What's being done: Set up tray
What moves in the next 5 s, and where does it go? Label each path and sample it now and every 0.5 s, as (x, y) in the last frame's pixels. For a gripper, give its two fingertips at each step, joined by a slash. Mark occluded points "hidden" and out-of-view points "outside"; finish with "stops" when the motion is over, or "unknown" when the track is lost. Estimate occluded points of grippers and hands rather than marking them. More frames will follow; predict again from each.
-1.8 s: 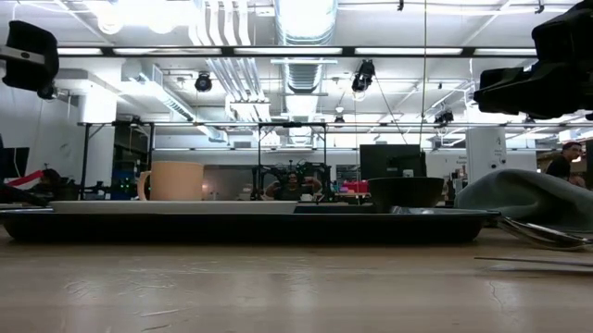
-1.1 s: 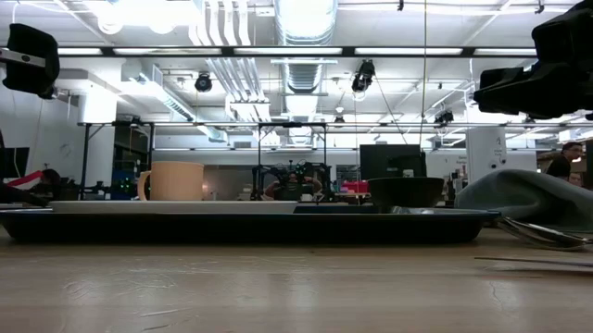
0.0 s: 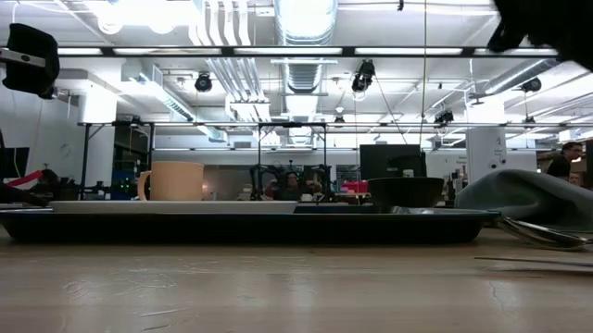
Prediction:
robot's right gripper: outside outside outside (418, 34)/(417, 39) (429, 104)/(429, 107) (424, 131)/(425, 133) (416, 142)/(417, 143) (401, 138)/(401, 138) (412, 152)/(411, 153) (425, 170)/(422, 170) (420, 180)/(415, 179)

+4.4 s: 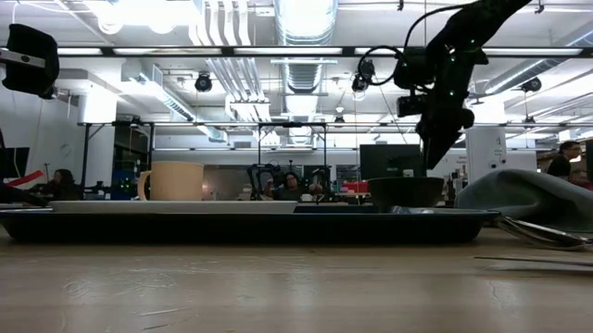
dark green bowl: (406, 193) (406, 193) (407, 193) (403, 178) (358, 151) (308, 149) (267, 152) (240, 158) (216, 157) (198, 149) (193, 145)
robot's right gripper: (428, 169)/(425, 170) (420, 177)/(416, 175) (416, 188)/(415, 187) (400, 168)/(400, 168) (368, 144)/(368, 144) (324, 145)/(324, 145) (283, 143)/(283, 143) (268, 158)/(268, 158) (253, 158)/(253, 158) (232, 140)/(232, 140) (231, 143)/(231, 143)

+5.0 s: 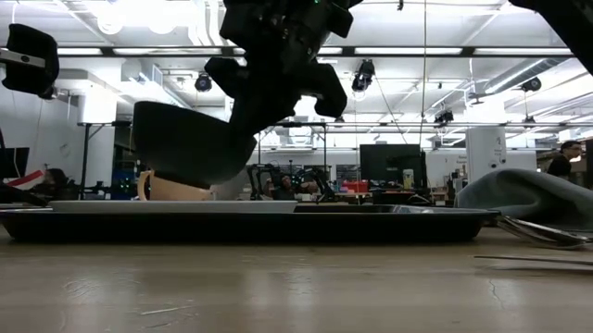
dark green bowl: (193, 145) (180, 176) (186, 177) (190, 176) stops
white plate: (172, 208) (172, 208) (180, 208) stops
robot's right gripper: (231, 143)/(231, 143) (217, 178)/(217, 178) (227, 177)/(227, 177) (232, 169)/(231, 169) (233, 166)/(233, 166) (235, 165)/(235, 165) (237, 166)/(233, 166) (235, 156)/(225, 156) (231, 142)/(223, 143) (242, 127)/(236, 129) (297, 112)/(291, 118)

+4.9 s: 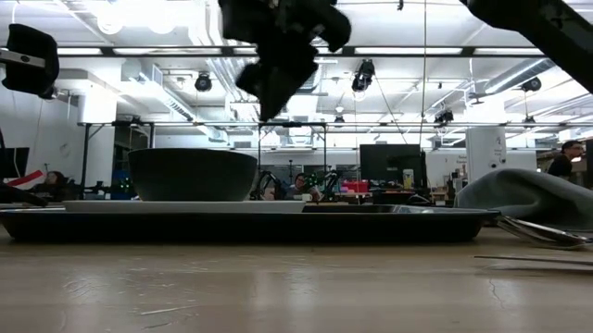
robot's right gripper: (276, 115)/(271, 119) (374, 45)/(370, 53) outside (450, 71)/(450, 71) (437, 102)/(437, 102) (436, 138)/(436, 138) (442, 125)/(442, 125) (455, 144)/(461, 146) (473, 175)/(485, 176) (468, 188)/(476, 188) (475, 211)/(479, 209)

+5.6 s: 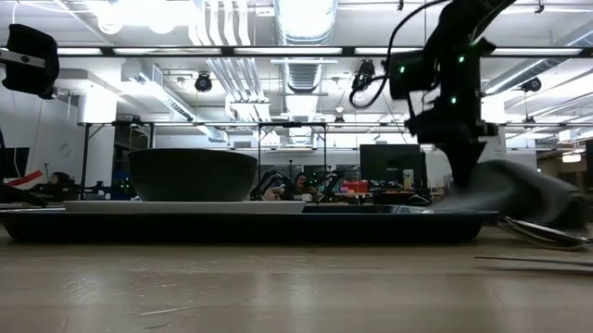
grey cloth napkin: (512, 195) (440, 186) (367, 178) (340, 168) (337, 168) (345, 174) (352, 182) (363, 196) (372, 209) stops
robot's right gripper: (461, 184)/(461, 184) (419, 141)/(419, 141) (350, 148)/(350, 148) (321, 131)/(321, 131) (334, 134)/(334, 134) (354, 146)/(354, 146) (360, 152)/(360, 152) (383, 150)/(380, 157) (384, 101)/(375, 122) (342, 132)/(346, 139) (339, 179)/(345, 179)

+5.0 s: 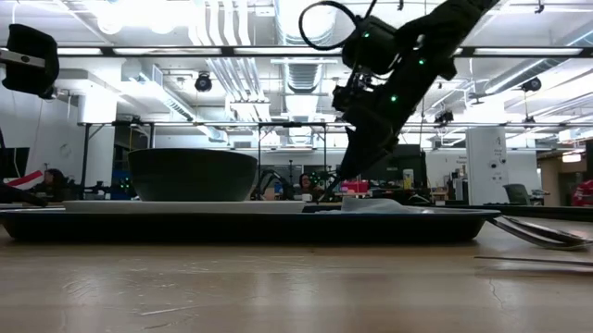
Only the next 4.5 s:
robot's right gripper: (339, 179)/(345, 179) (353, 189)/(355, 191) (355, 204)/(357, 205) (354, 207)/(354, 208) (336, 191)/(336, 191) (337, 184)/(337, 185) (347, 195)/(348, 198) (352, 214)/(353, 215) (348, 209)/(348, 209) (344, 204)/(345, 205)

